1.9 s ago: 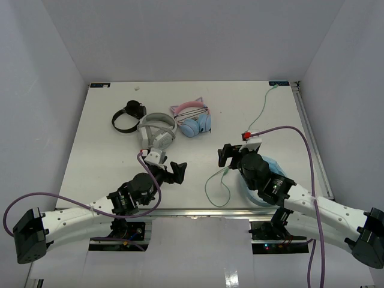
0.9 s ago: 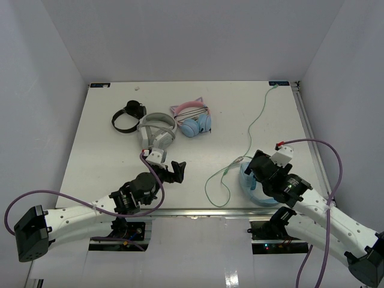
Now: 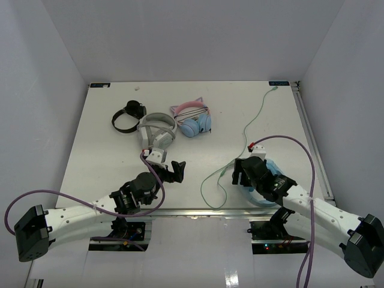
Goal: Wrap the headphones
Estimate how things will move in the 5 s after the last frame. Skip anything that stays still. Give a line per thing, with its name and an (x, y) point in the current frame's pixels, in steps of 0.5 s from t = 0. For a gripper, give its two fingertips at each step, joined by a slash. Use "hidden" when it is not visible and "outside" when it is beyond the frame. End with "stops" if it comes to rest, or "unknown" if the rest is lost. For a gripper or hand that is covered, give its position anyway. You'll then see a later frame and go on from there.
light blue headphones with green cable: (262, 182) (248, 160) (235, 137) (239, 132) (244, 140) (249, 140) (250, 138) stops
robot's right gripper: (233, 175)/(249, 175) (232, 157)/(240, 157) (219, 119)/(227, 121) (215, 122)/(224, 122) (223, 125)/(231, 126) (238, 123)/(244, 127) (231, 119)/(245, 124) (241, 101)/(260, 103) (249, 114)/(268, 114) (250, 124)/(269, 124) (253, 124)/(271, 125)

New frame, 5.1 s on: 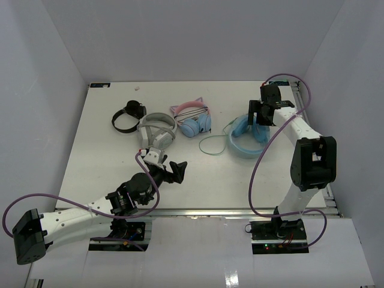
light blue headphones with green cable: (249, 136) (245, 134) (238, 128) (229, 126) (223, 127) (218, 131) (217, 131) (216, 135) (215, 136) (217, 142) (206, 141)
robot's left gripper: (168, 155)/(186, 162) (168, 155)/(187, 162) (177, 156)/(194, 165) (201, 140)/(217, 155) (208, 132)/(217, 149) (219, 132)/(223, 144) (223, 132)/(226, 140) (221, 132)/(222, 134) (211, 130)/(212, 132) (198, 122)/(201, 125) (177, 125)/(181, 126)
robot's right gripper: (253, 124)/(272, 125) (253, 135)/(269, 136) (250, 134)/(259, 136) (242, 127)/(249, 130) (231, 129)/(236, 133) (226, 133)/(232, 137) (223, 135)/(229, 139) (222, 138)/(228, 142) (221, 129)/(232, 134) (232, 115)/(247, 119) (242, 110)/(260, 111)

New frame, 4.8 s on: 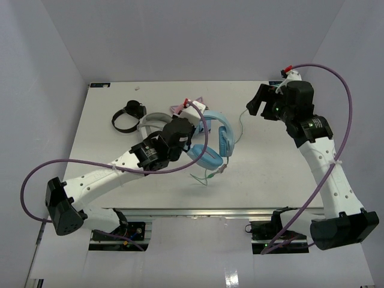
light blue headphones with green cable: (210, 140) (198, 143) (198, 145) (198, 146) (198, 147) (196, 149) (196, 151) (196, 152) (196, 154) (196, 152) (182, 142)
robot's left gripper: (185, 123)/(189, 124) (173, 133)/(177, 133) (174, 139)/(178, 139) (174, 140)/(177, 140) (174, 139)/(184, 142) (173, 135)/(183, 138) (173, 133)/(182, 137) (171, 134)/(181, 138) (169, 137)/(179, 141) (173, 142)/(177, 143) (155, 136)/(158, 136)
robot's right gripper: (247, 105)/(265, 108) (209, 124)/(228, 115) (200, 140)/(220, 130) (209, 142)/(221, 137) (211, 142)/(221, 137) (208, 149)/(218, 143) (208, 149)/(217, 144) (208, 151)/(217, 145) (208, 152)/(217, 147) (209, 153)/(218, 148) (203, 138)/(221, 129)

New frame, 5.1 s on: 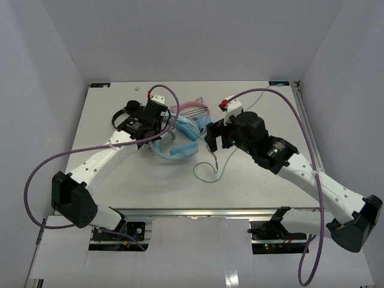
light blue headphones with green cable: (175, 137) (178, 113) (176, 110) (172, 111) (172, 116) (173, 117) (177, 134) (182, 167) (193, 179) (201, 171) (191, 160)
robot's left gripper: (150, 132)/(154, 133) (144, 108)/(148, 109) (144, 103)/(149, 103) (139, 101)/(143, 101) (143, 107)/(147, 107) (145, 107)/(149, 108) (156, 118)/(158, 119) (178, 138)/(179, 140) (188, 166)/(188, 168) (181, 162)/(184, 163) (160, 151)/(163, 152)
robot's right gripper: (205, 138)/(224, 128) (209, 159)/(224, 143) (203, 164)/(214, 146) (199, 163)/(207, 148) (198, 160)/(202, 152) (197, 164)/(199, 159) (196, 165)/(196, 164) (191, 157)/(191, 157) (197, 113)/(197, 113) (204, 105)/(204, 105) (197, 131)/(197, 131)

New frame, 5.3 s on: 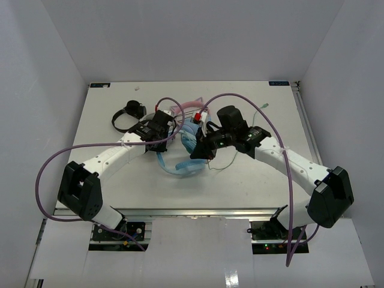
light blue headphones with green cable: (184, 153) (179, 148) (179, 141) (180, 133) (180, 128) (178, 124) (178, 123) (177, 123) (174, 123) (170, 130) (183, 155)
robot's left gripper: (156, 147)/(160, 148) (152, 142)/(156, 143) (152, 140)/(156, 140) (153, 137)/(156, 136) (152, 134)/(156, 133) (150, 132)/(154, 130) (152, 132)/(156, 131) (151, 130)/(154, 129) (146, 130)/(150, 129) (135, 121)/(138, 120) (157, 153)/(160, 154)
robot's right gripper: (190, 157)/(190, 157) (188, 161)/(188, 161) (178, 169)/(179, 167) (181, 170)/(182, 169) (181, 169)/(181, 168) (184, 173)/(185, 170) (182, 176)/(184, 172) (183, 179)/(185, 176) (195, 173)/(195, 173) (199, 175)/(199, 175) (212, 130)/(212, 130)

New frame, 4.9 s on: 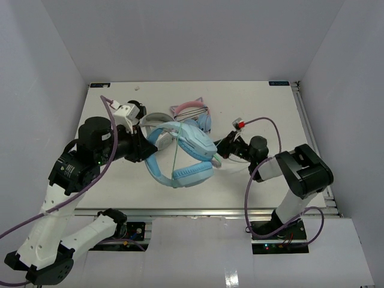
light blue headphones with green cable: (182, 154) (188, 156) (194, 155) (194, 158) (189, 155) (187, 150) (184, 146) (180, 139) (180, 132) stops
robot's left gripper: (155, 147)/(158, 148) (161, 151)/(164, 152) (170, 152)/(173, 153) (169, 154)/(173, 155) (164, 150)/(167, 151) (158, 145)/(161, 146) (159, 145)/(163, 145) (153, 142)/(157, 141) (153, 138)/(157, 137) (149, 138)/(153, 138) (149, 138)/(152, 137)
robot's right gripper: (209, 144)/(209, 144) (210, 94)/(210, 94) (207, 104)/(207, 104) (204, 119)/(204, 119) (197, 130)/(197, 130) (190, 142)/(190, 142) (178, 149)/(178, 149) (174, 160)/(175, 160) (177, 165)/(177, 165) (181, 162)/(181, 162) (184, 163)/(186, 162)

